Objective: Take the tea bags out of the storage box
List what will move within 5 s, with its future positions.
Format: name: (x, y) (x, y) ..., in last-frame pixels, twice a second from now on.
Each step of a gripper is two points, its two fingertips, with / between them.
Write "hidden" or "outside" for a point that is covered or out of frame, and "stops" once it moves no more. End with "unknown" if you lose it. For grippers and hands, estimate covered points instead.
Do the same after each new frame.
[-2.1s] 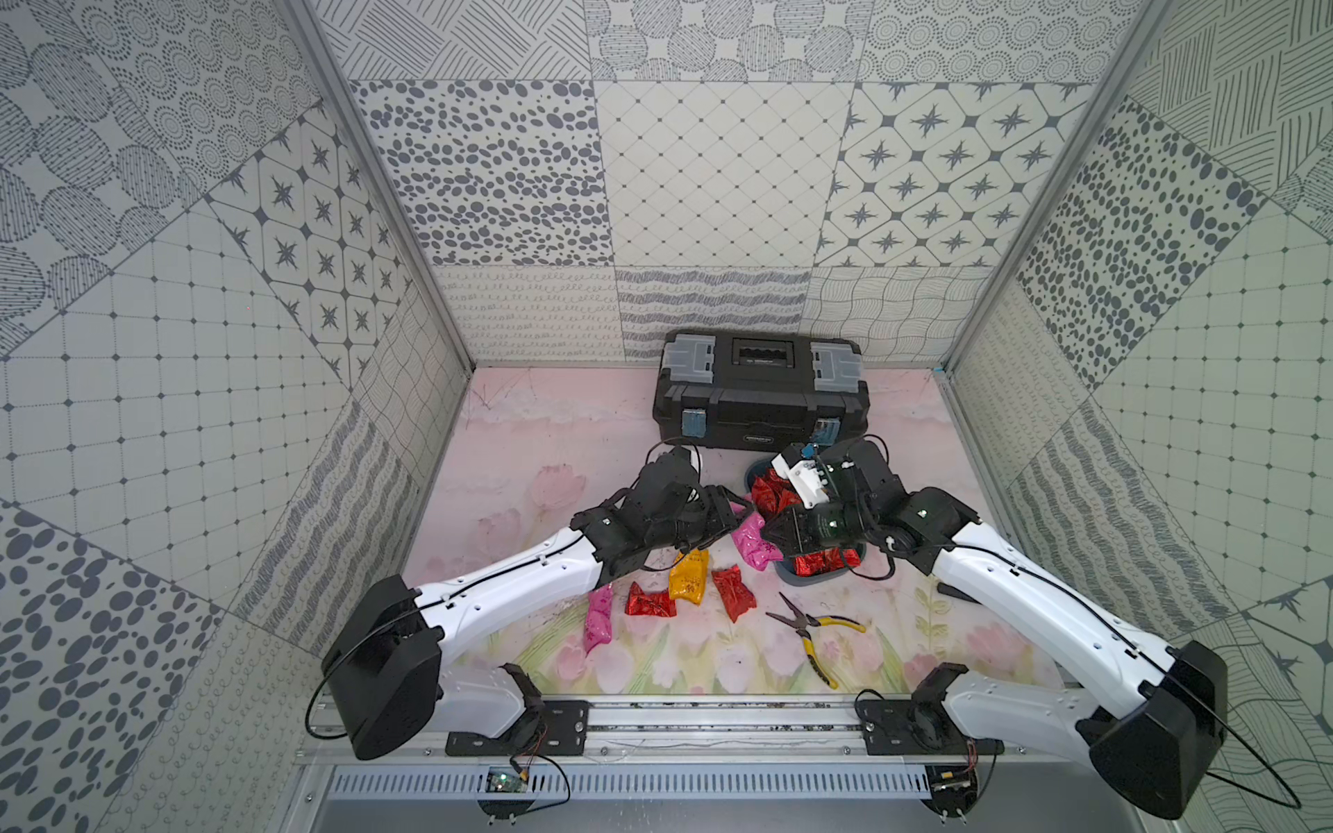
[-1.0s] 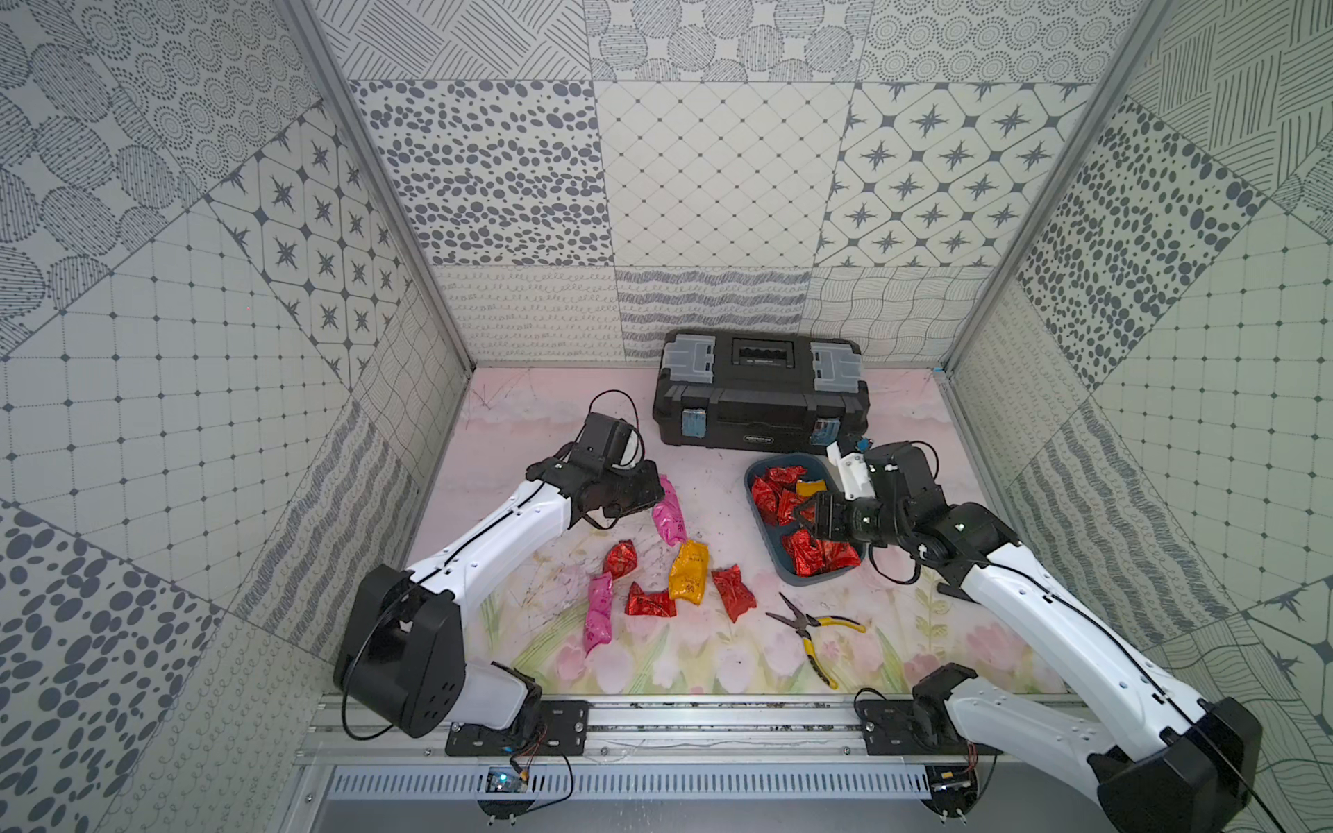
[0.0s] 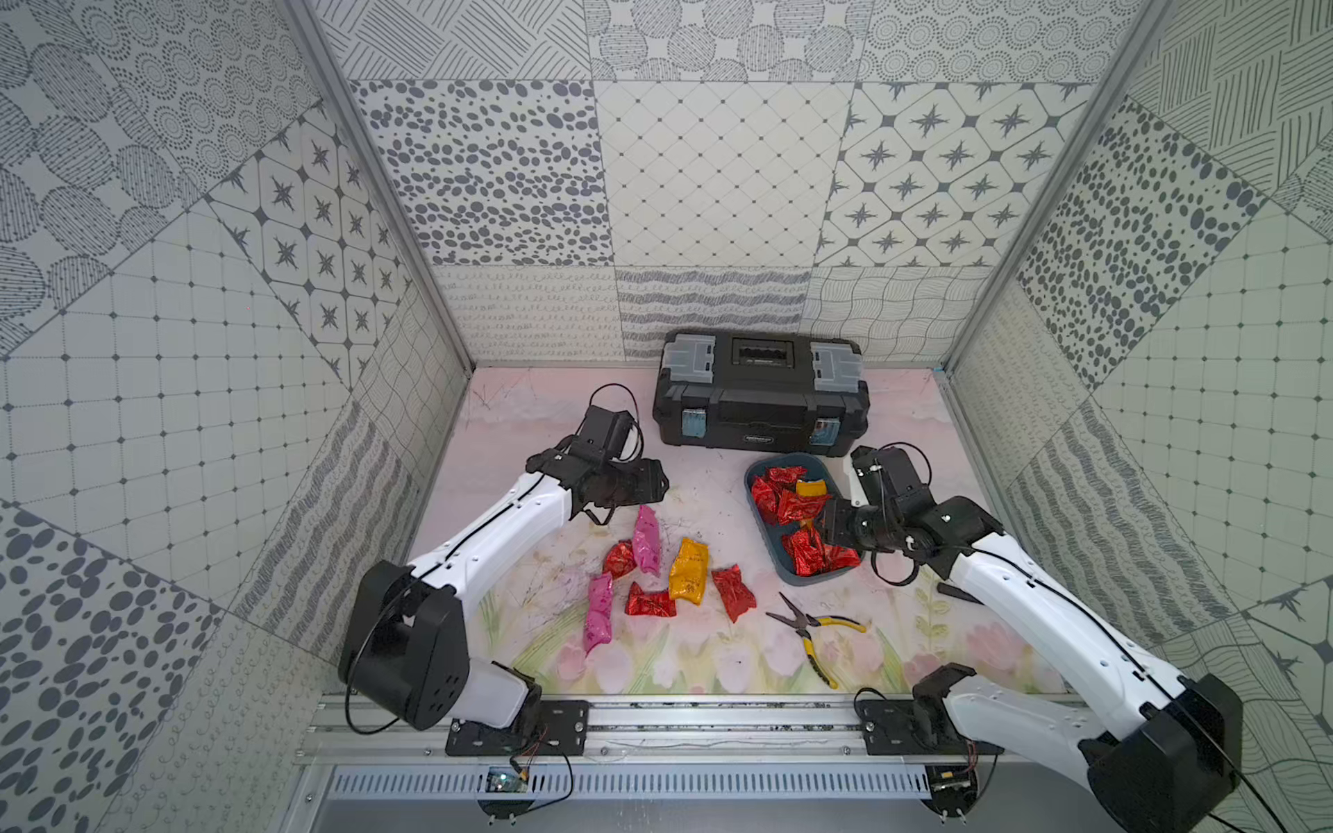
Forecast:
red tea bag: (835, 550) (835, 550) (836, 545) (837, 541) (806, 514) (783, 497) (766, 495) (728, 494) (724, 522) stops
robot's left gripper: (637, 490)/(668, 486) (631, 508)/(655, 492) (624, 513)/(645, 492) (634, 508)/(656, 485) (713, 509)/(739, 494) (763, 510)/(780, 502) (774, 501)/(775, 501) (718, 487)/(719, 487) (723, 520)/(724, 520) (708, 525)/(737, 520) (696, 505)/(725, 498)
robot's right gripper: (816, 521)/(842, 526) (832, 533)/(857, 535) (840, 535)/(844, 535) (850, 532)/(850, 532) (821, 515)/(822, 515) (793, 500)/(793, 500) (790, 497)/(799, 500) (806, 503)/(818, 507) (808, 508)/(821, 512) (810, 507)/(823, 510) (820, 510)/(837, 516)

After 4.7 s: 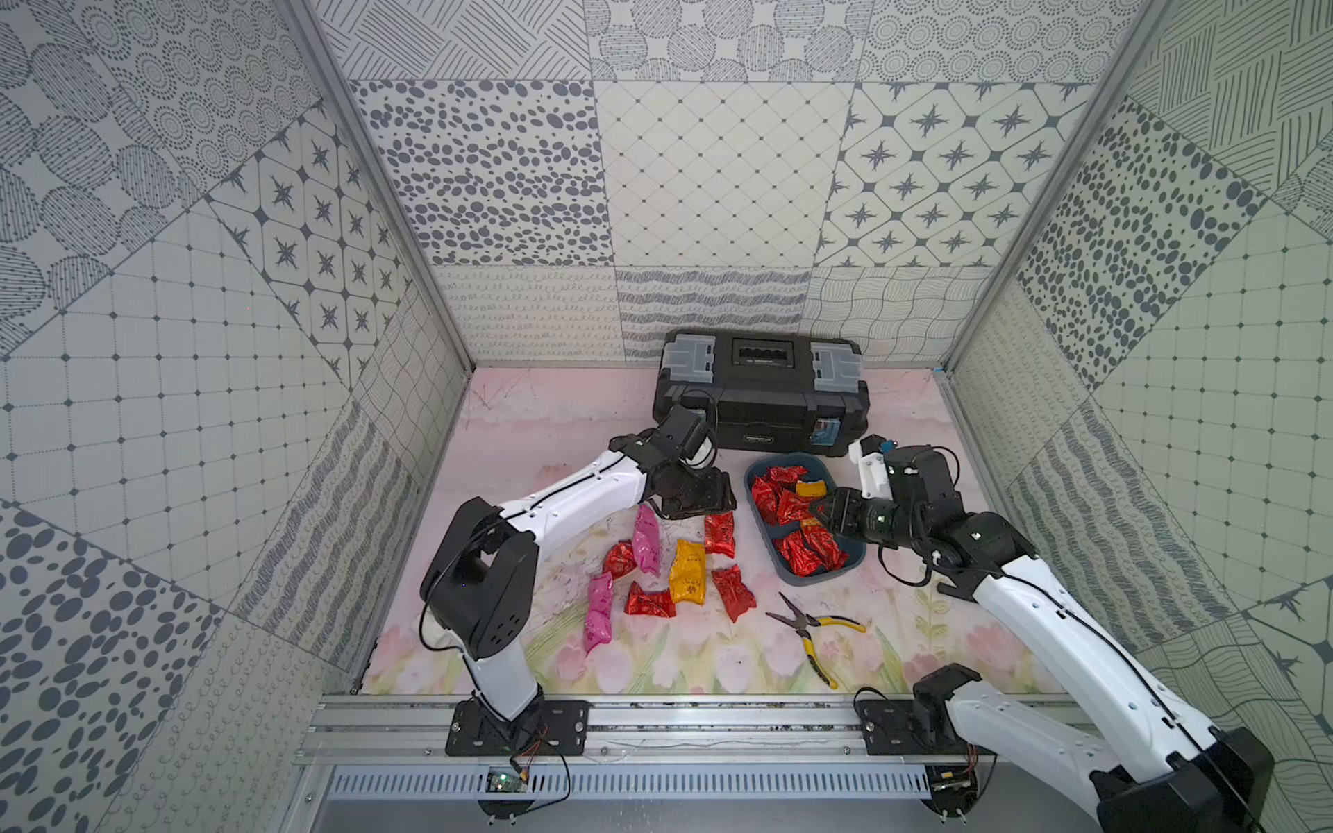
red tea bag: (796, 508) (796, 508) (796, 509) (799, 508) (809, 499) (797, 488) (790, 479) (765, 485) (704, 499) (678, 509) (681, 510)
robot's left gripper: (705, 512)/(737, 507) (693, 506)/(723, 498) (696, 499)/(725, 490) (699, 493)/(727, 482) (719, 473)/(746, 458) (752, 481)/(783, 465) (772, 484)/(784, 477) (769, 482)/(772, 480) (681, 508)/(684, 505) (662, 514)/(667, 507) (646, 518)/(663, 494)
robot's right gripper: (810, 506)/(824, 510) (818, 513)/(838, 522) (812, 499)/(825, 507) (816, 498)/(816, 499) (833, 490)/(834, 490) (810, 476)/(810, 477) (799, 471)/(799, 471) (795, 471)/(807, 482) (800, 483)/(815, 494) (804, 491)/(819, 502) (796, 502)/(815, 509)

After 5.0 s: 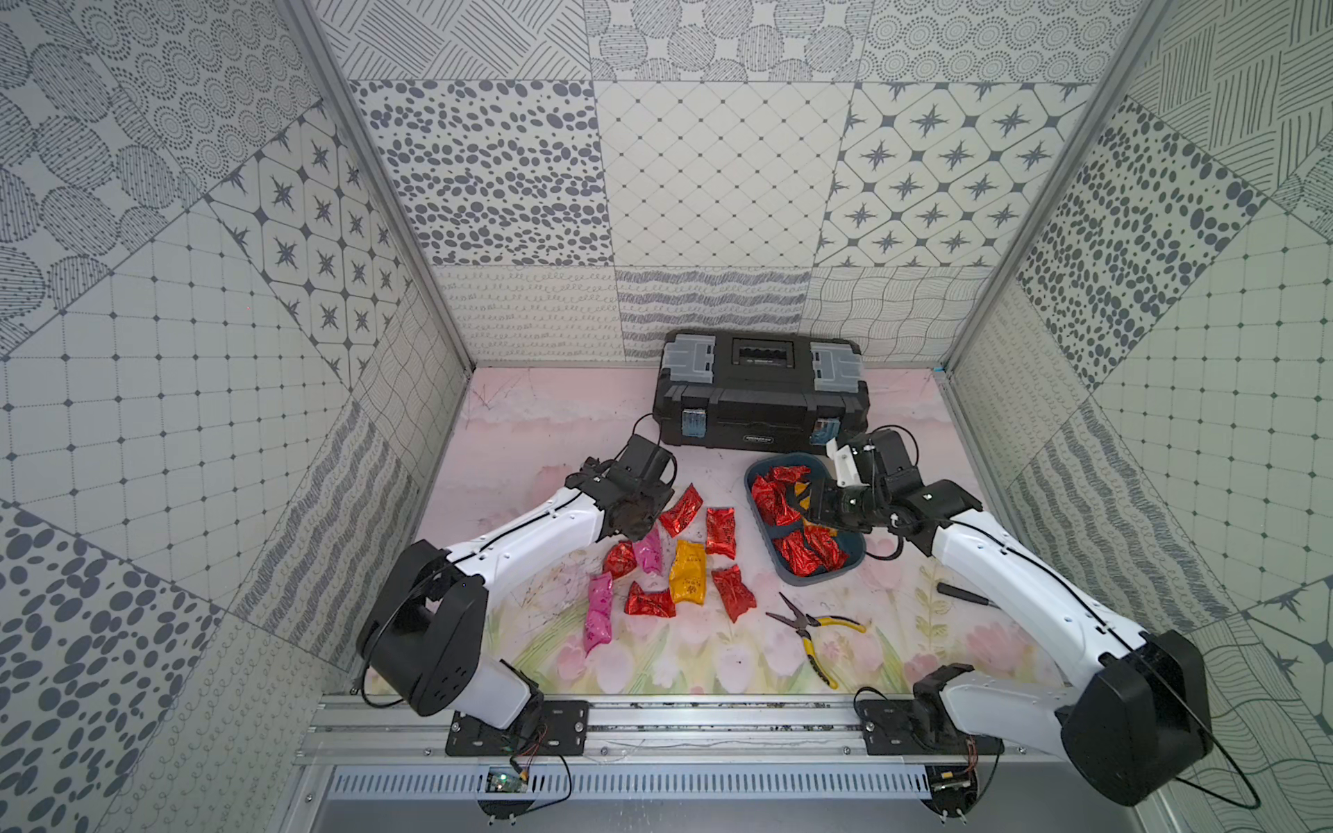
red tea bag: (766, 496) (766, 496) (766, 496) (766, 496) (755, 493) (742, 489) (732, 485) (721, 483) (659, 481) (617, 507) (590, 525)
robot's left gripper: (645, 517)/(661, 493) (619, 523)/(637, 498) (610, 527)/(628, 502) (609, 526)/(627, 501) (645, 518)/(674, 491) (716, 507)/(739, 488) (740, 492)/(750, 484) (732, 487)/(735, 485) (663, 488)/(667, 486) (597, 513)/(601, 510) (584, 531)/(609, 518)
robot's right gripper: (793, 504)/(813, 509) (765, 501)/(786, 501) (761, 503)/(779, 503) (767, 501)/(769, 501) (774, 496)/(775, 497) (750, 497)/(751, 497) (740, 497)/(740, 497) (744, 489)/(753, 493) (773, 491)/(786, 495) (778, 500)/(792, 505) (785, 521)/(802, 525)

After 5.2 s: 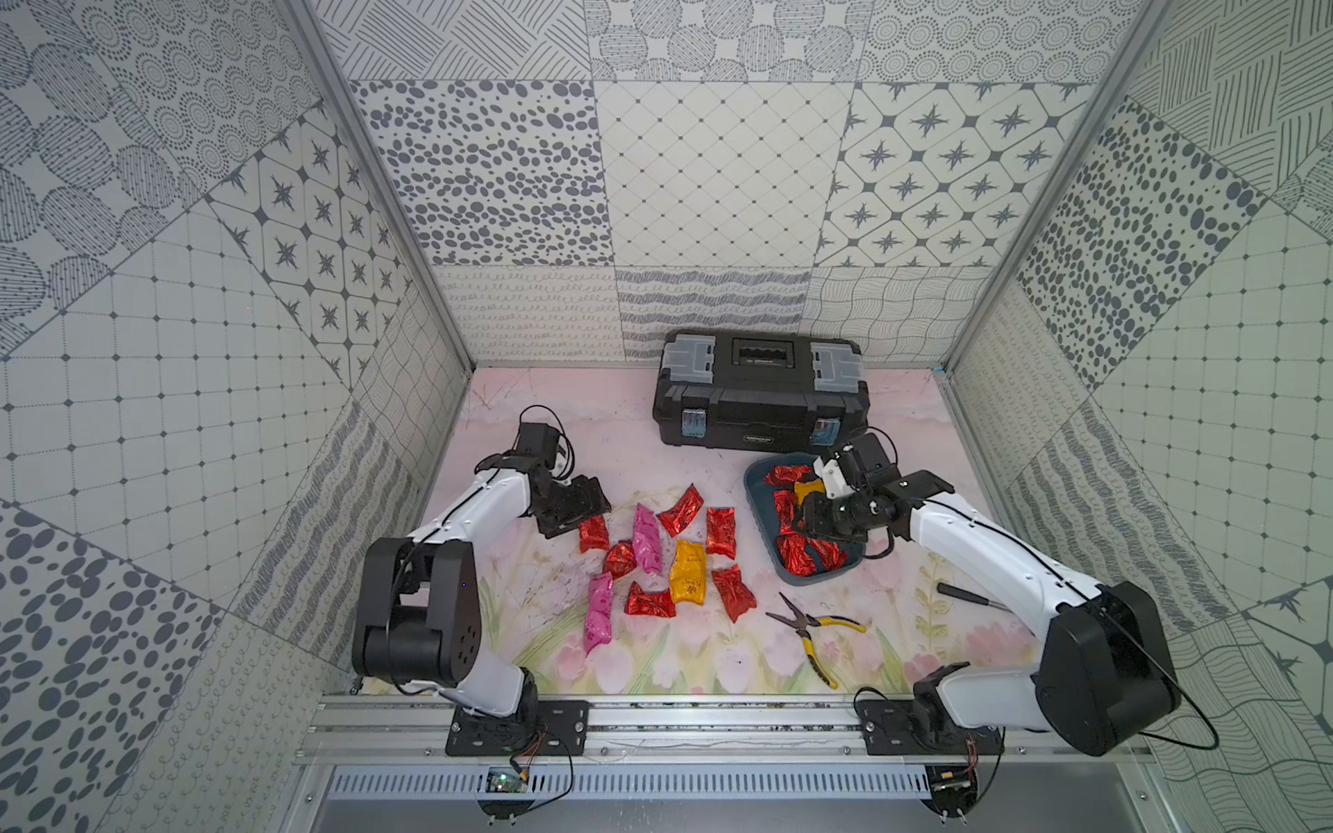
red tea bag: (821, 546) (821, 546) (827, 546) (816, 533) (748, 550) stops
red tea bag: (787, 510) (787, 510) (787, 510) (787, 510) (787, 510) (787, 510) (787, 510) (787, 510) (790, 510) (803, 508) (836, 518)
robot's left gripper: (577, 526)/(610, 509) (570, 528)/(601, 507) (568, 526)/(595, 501) (569, 522)/(594, 496) (569, 525)/(592, 497) (569, 525)/(591, 497) (599, 527)/(623, 501) (692, 530)/(719, 511) (727, 536)/(754, 519) (742, 522)/(768, 506) (750, 507)/(770, 497)
robot's right gripper: (793, 525)/(812, 530) (800, 530)/(824, 527) (808, 535)/(813, 533) (812, 517)/(813, 517) (735, 527)/(735, 527) (738, 534)/(739, 534) (741, 512)/(751, 512) (796, 501)/(809, 503) (781, 504)/(792, 506) (796, 502)/(797, 502) (839, 517)/(841, 518)

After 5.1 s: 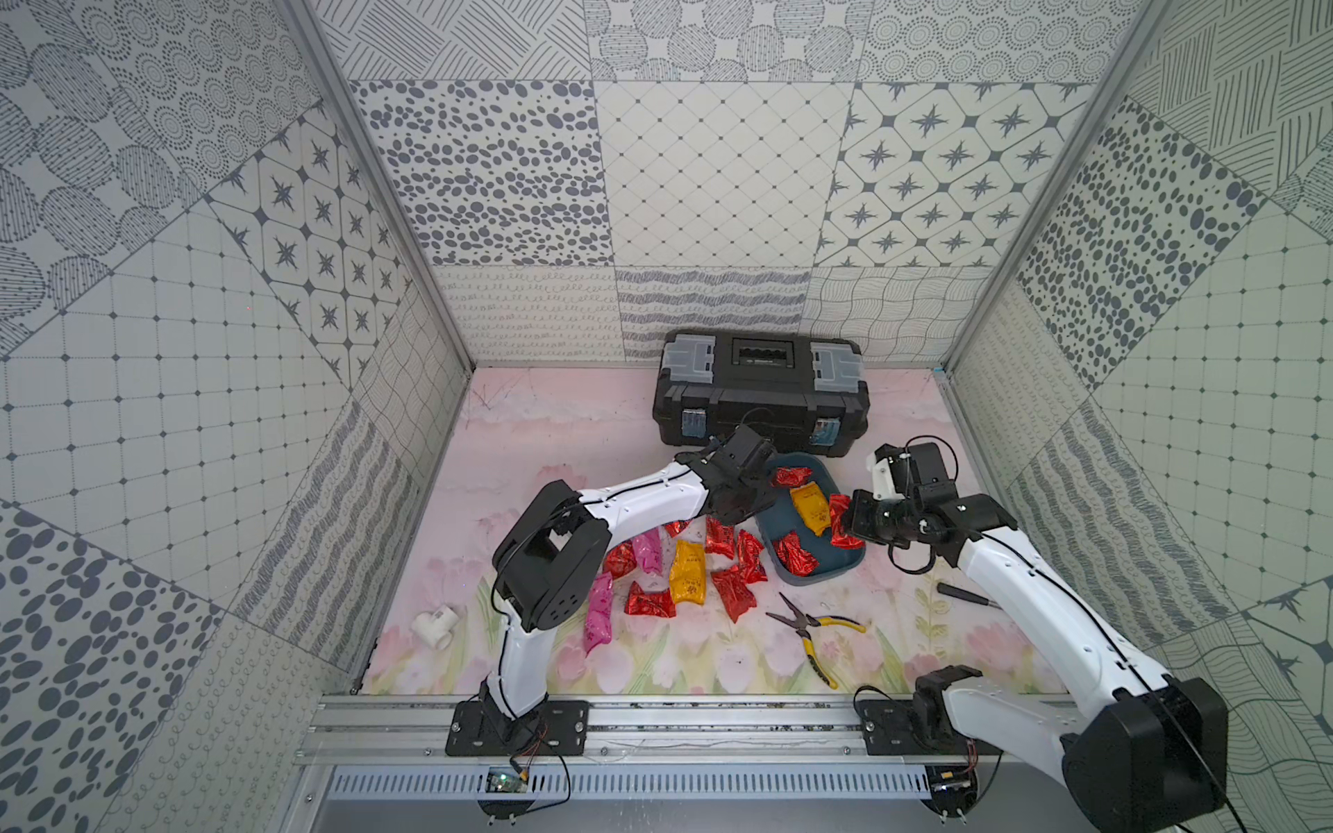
red tea bag: (844, 521) (854, 535) (829, 525) (758, 496) (749, 507) stops
red tea bag: (796, 554) (812, 554) (816, 554) (816, 554) (816, 554) (815, 553) (813, 551) (810, 550) (812, 533) (773, 525) (760, 527)
red tea bag: (792, 477) (816, 481) (819, 481) hidden hidden hidden hidden (814, 481) (814, 481) hidden (814, 481)
yellow tea bag: (810, 506) (833, 510) (838, 512) (841, 516) (841, 516) hidden hidden hidden hidden hidden hidden
robot's left gripper: (755, 508)/(771, 499) (779, 507)/(785, 504) (760, 498)/(776, 490) (664, 510)/(680, 498) (634, 531)/(650, 518) (661, 522)/(680, 508) (724, 526)/(745, 516) (725, 526)/(746, 515) (720, 523)/(746, 510) (728, 523)/(763, 504) (744, 513)/(766, 500)
robot's right gripper: (843, 519)/(844, 520) (852, 533)/(853, 533) (825, 526)/(826, 526) (754, 496)/(755, 496) (744, 507)/(748, 507) (772, 476)/(785, 478) (813, 546)/(830, 550) (804, 546)/(813, 548) (813, 532)/(813, 532) (777, 524)/(777, 523) (762, 526)/(762, 526)

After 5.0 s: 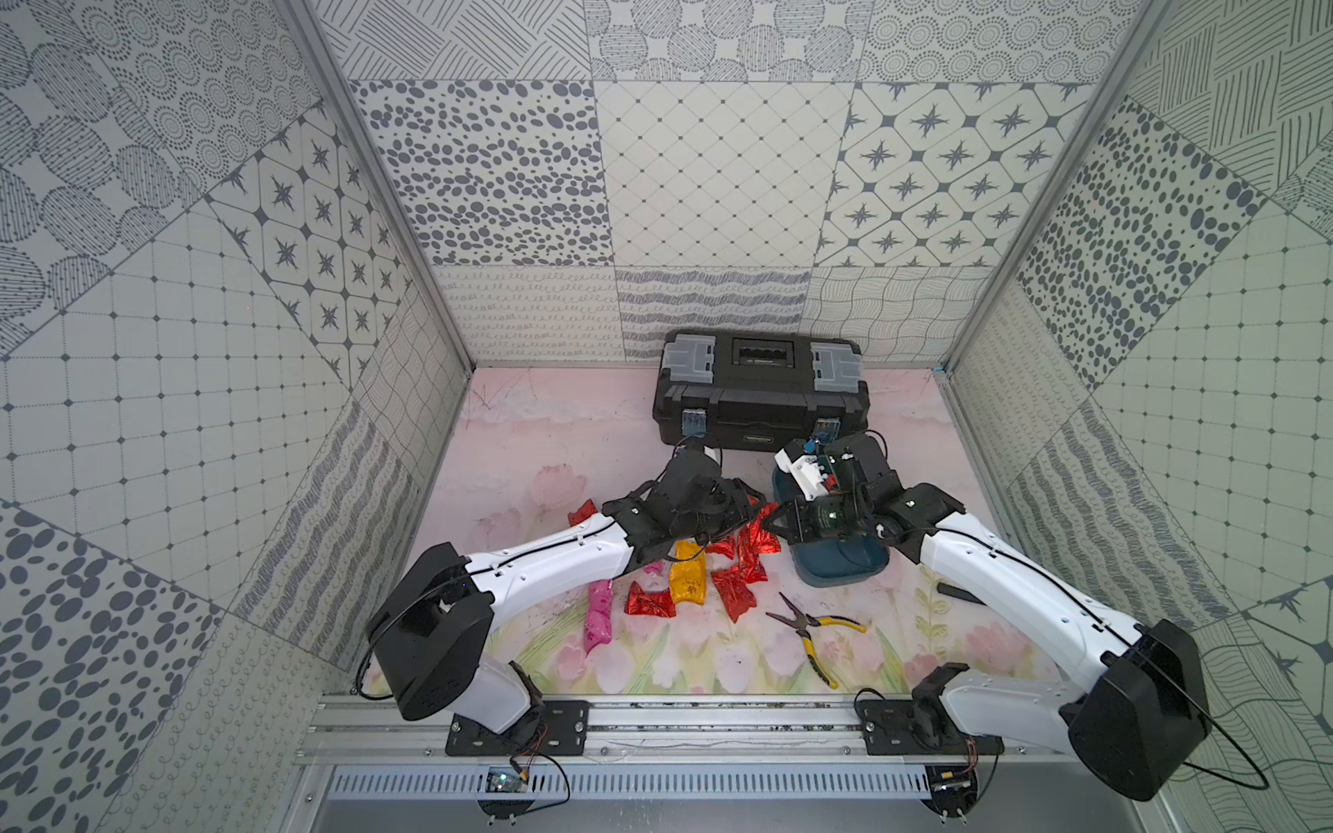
red tea bag: (760, 527) (755, 523) (701, 501) (621, 484) (613, 496) stops
yellow tea bag: hidden hidden (844, 519) (844, 519) (844, 519) (844, 519) (844, 518) (844, 516) (835, 515) (780, 505) (727, 491)
robot's left gripper: (744, 513)/(766, 500) (756, 504)/(759, 502) (690, 485)/(693, 483) (613, 464)/(617, 461) (609, 484)/(619, 476) (586, 460)/(613, 444) (563, 480)/(591, 461) (562, 498)/(588, 475) (563, 496)/(587, 471) (564, 501)/(585, 475) (563, 509)/(584, 483)
robot's right gripper: (762, 526)/(762, 526) (759, 525)/(762, 524) (784, 500)/(799, 500) (797, 502)/(812, 503) (810, 507)/(825, 509) (820, 515)/(842, 518) (820, 514)/(842, 512) (833, 513)/(834, 513) (838, 511)/(838, 511) (766, 501)/(767, 501) (715, 484)/(716, 484)

